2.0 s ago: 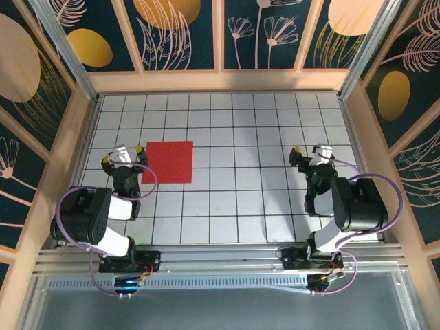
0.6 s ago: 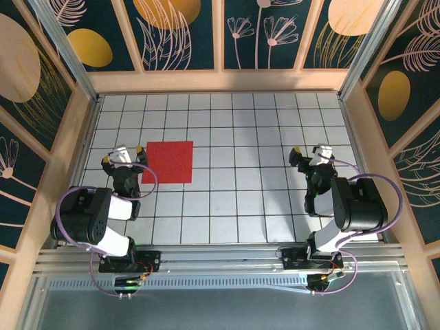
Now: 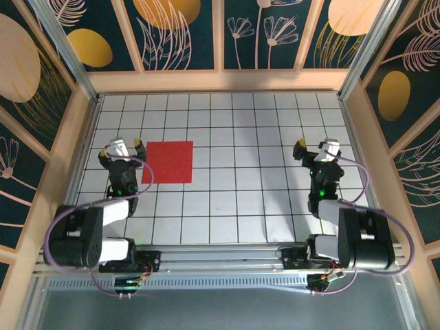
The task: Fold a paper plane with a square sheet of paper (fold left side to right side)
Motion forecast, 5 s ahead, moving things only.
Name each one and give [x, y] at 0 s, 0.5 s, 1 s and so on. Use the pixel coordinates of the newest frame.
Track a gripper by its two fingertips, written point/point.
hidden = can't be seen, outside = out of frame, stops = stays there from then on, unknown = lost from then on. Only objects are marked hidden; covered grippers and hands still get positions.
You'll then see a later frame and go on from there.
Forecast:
red square paper: [168, 162] [168, 162] [168, 162] [168, 162] [180, 171] [207, 185] [226, 188] stops
robot's left gripper: [108, 148]/[134, 141] [118, 137]/[141, 128] [160, 163]/[177, 154] [173, 167]/[189, 157] [185, 176]/[201, 166] [213, 191]/[230, 181] [231, 193]/[247, 181] [222, 178]/[238, 167] [209, 196]/[221, 189] stops
robot's right gripper: [303, 140]/[327, 145] [298, 135]/[317, 141] [265, 154]/[281, 161] [264, 157]/[280, 165] [266, 158]/[284, 165] [268, 158]/[286, 166] [269, 159]/[287, 167] [255, 162]/[274, 166] [231, 169]/[252, 169] [228, 172]/[248, 170] [226, 181]/[241, 178]

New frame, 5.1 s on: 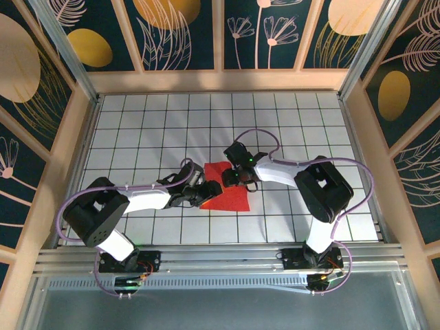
red square paper: [225, 187] [224, 186] [225, 176] [226, 165] [228, 155] [225, 166] [222, 177] [221, 184] [220, 184] [221, 183] [227, 182]
robot's left gripper: [210, 198]/[220, 192] [205, 188]/[219, 180] [189, 163]/[202, 158] [204, 150]/[212, 154] [212, 151]/[216, 156] [213, 154]/[213, 154] [210, 176]/[210, 176] [206, 183]/[206, 183] [206, 183]/[206, 183] [206, 180]/[215, 177] [220, 176]/[230, 174]
robot's right gripper: [227, 181]/[240, 179] [230, 180]/[235, 179] [249, 154]/[252, 154] [246, 151]/[247, 150] [233, 151]/[233, 150] [240, 143]/[247, 141] [254, 159]/[262, 162] [243, 180]/[243, 180] [240, 182]/[240, 182] stops

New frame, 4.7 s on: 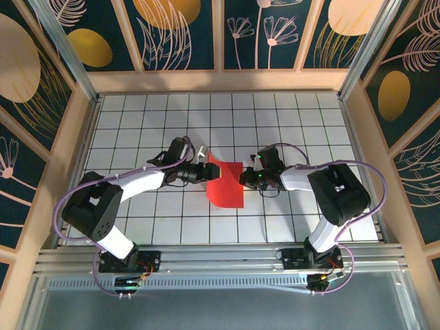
robot's left gripper: [211, 177]/[220, 175] [223, 178]/[233, 176] [226, 179]/[227, 179] [225, 180]/[225, 180] [225, 180]/[225, 180] [226, 180]/[226, 180] [222, 179]/[226, 178] [215, 179]/[225, 177] [218, 180]/[226, 179] stops
robot's right gripper: [240, 182]/[240, 182] [239, 182]/[239, 182] [239, 182]/[239, 182] [240, 177]/[243, 178] [240, 173]/[249, 177] [231, 181]/[236, 184] [234, 181]/[234, 181] [237, 184]/[237, 184] [237, 183]/[237, 183] [242, 177]/[249, 179] [254, 171]/[261, 174]

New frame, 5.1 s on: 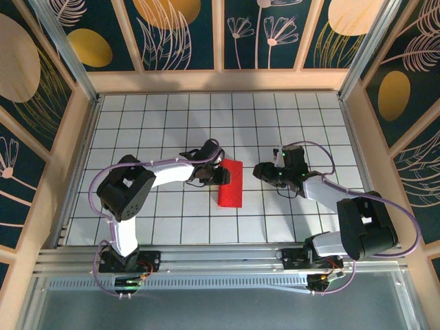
robot's left gripper: [218, 181]/[227, 181] [218, 181]/[228, 181] [218, 181]/[228, 181] [218, 182]/[228, 181] [218, 182]/[228, 182] [218, 182]/[227, 182] [218, 182]/[227, 182] [218, 182]/[227, 182] [218, 182]/[227, 182] [214, 180]/[226, 180] [221, 170]/[226, 170]
robot's right gripper: [254, 172]/[261, 175] [254, 173]/[261, 176] [254, 173]/[261, 176] [254, 174]/[261, 178] [253, 175]/[261, 178] [253, 175]/[260, 178] [249, 177]/[255, 180] [237, 182]/[238, 183] stops

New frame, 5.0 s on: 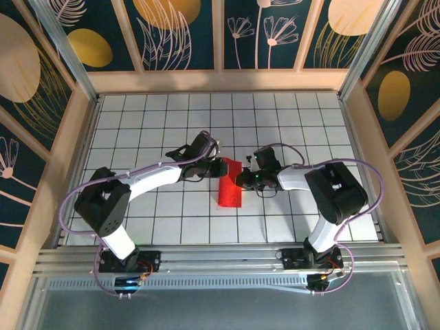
robot's left gripper: [221, 170]/[225, 170] [222, 185]/[223, 185] [217, 186]/[218, 186] [211, 178]/[211, 178] [224, 185]/[224, 185] [223, 187]/[224, 187] [224, 186]/[224, 186] [224, 186]/[224, 186] [222, 190]/[222, 190] [219, 198]/[219, 198] [227, 186]/[227, 186]
robot's right gripper: [236, 184]/[236, 184] [236, 184]/[236, 184] [236, 184]/[236, 184] [236, 184]/[236, 184] [236, 184]/[236, 184] [236, 184]/[236, 184] [232, 178]/[233, 178] [225, 178]/[225, 178] stops

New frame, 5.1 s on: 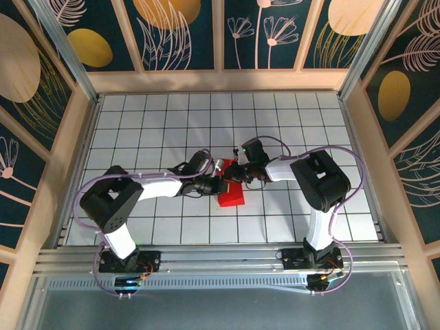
robot's left gripper: [227, 189]/[228, 189] [224, 198]/[224, 198] [220, 208]/[220, 208] [218, 184]/[218, 184] [220, 192]/[221, 192] [221, 191]/[221, 191] [221, 191]/[221, 191] [223, 188]/[223, 188] [226, 182]/[226, 182] [223, 183]/[223, 183] [223, 180]/[223, 180]
robot's right gripper: [224, 178]/[224, 178] [224, 178]/[224, 178] [224, 178]/[224, 178] [224, 178]/[224, 178] [224, 178]/[224, 178] [225, 176]/[227, 177] [229, 182]/[229, 182] [229, 194]/[230, 194] stops

